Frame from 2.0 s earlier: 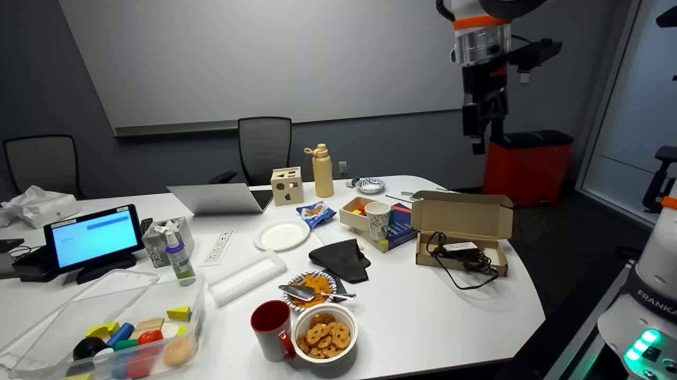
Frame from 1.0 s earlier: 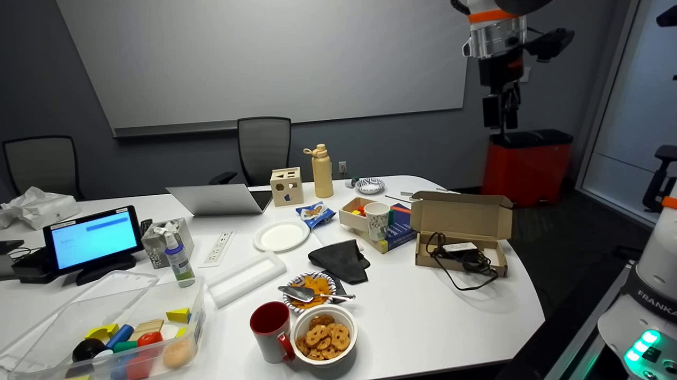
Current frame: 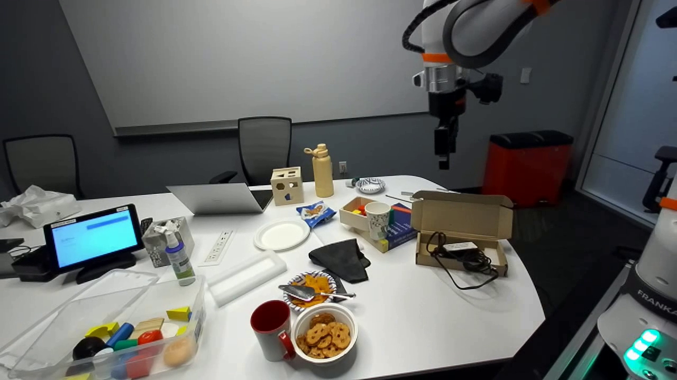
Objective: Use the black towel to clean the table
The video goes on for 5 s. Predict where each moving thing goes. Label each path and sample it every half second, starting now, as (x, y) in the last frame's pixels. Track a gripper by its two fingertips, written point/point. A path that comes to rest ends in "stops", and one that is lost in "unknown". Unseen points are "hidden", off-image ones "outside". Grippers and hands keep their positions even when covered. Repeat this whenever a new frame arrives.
black towel: (342, 260) (342, 260) (342, 260) (342, 260) (342, 260) (342, 260) (341, 260) (340, 261) (339, 261) (346, 268) (359, 278)
gripper: (451, 153)/(445, 168) (402, 191)/(399, 207) (379, 210)/(378, 225) (368, 224)/(368, 239) (366, 225)/(365, 240) (362, 231)/(362, 246) (353, 241)/(354, 257) (346, 252)/(349, 267) (345, 258)/(345, 264) (355, 261)/(355, 263) (369, 270)/(368, 272)

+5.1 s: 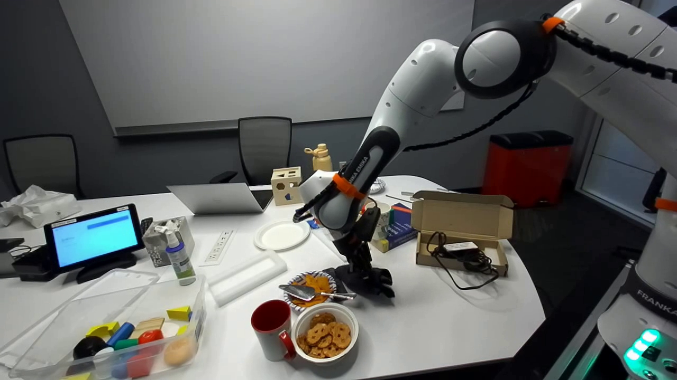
black towel: (363, 281) (377, 296) (376, 314) (388, 332) (404, 334) (414, 332) (423, 320) (427, 305) (417, 300) (405, 307) (414, 325)
gripper: (373, 277)/(372, 280) (385, 294)/(384, 297) (380, 315)/(378, 318) (398, 336)/(396, 339) (413, 338)/(410, 341) (416, 336)/(413, 339) (433, 327)/(430, 330) (433, 307)/(430, 309) (423, 300)/(419, 302) (406, 308)/(403, 310) (421, 330)/(418, 332)

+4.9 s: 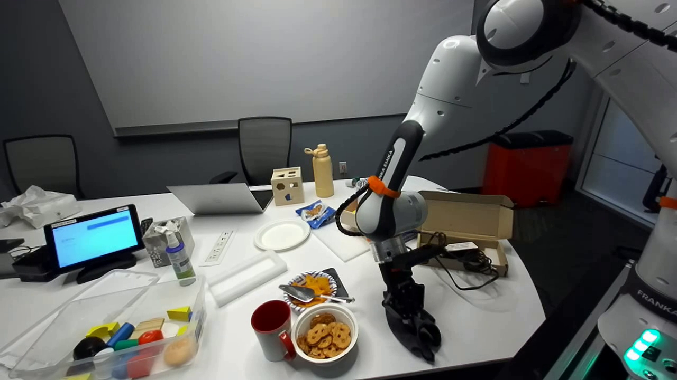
black towel: (413, 327) (425, 308) (437, 289) (416, 283) (409, 297) (424, 319) (438, 311) (430, 292) (408, 288) (398, 293) (406, 296)
gripper: (418, 329)/(415, 331) (443, 319)/(439, 321) (442, 292)/(438, 294) (417, 283)/(413, 284) (409, 298)/(406, 300) (430, 325)/(427, 327) (449, 316)/(445, 318) (437, 295)/(433, 297) (407, 289)/(404, 291) (398, 303)/(394, 305) (417, 321)/(413, 323)

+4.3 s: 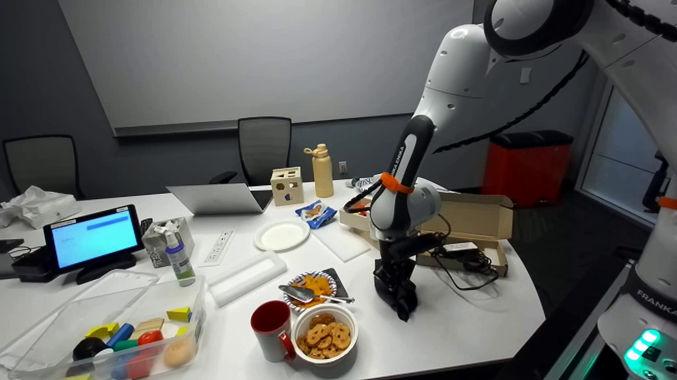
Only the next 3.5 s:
black towel: (396, 291) (403, 295) (411, 298) (402, 278) (381, 242) (363, 217) (354, 233) (350, 251)
gripper: (399, 296)/(396, 297) (410, 320)/(406, 322) (423, 310)/(420, 312) (404, 275)/(400, 277) (385, 235)/(382, 237) (369, 219)/(367, 221) (357, 220)/(355, 223) (359, 216)/(348, 226)

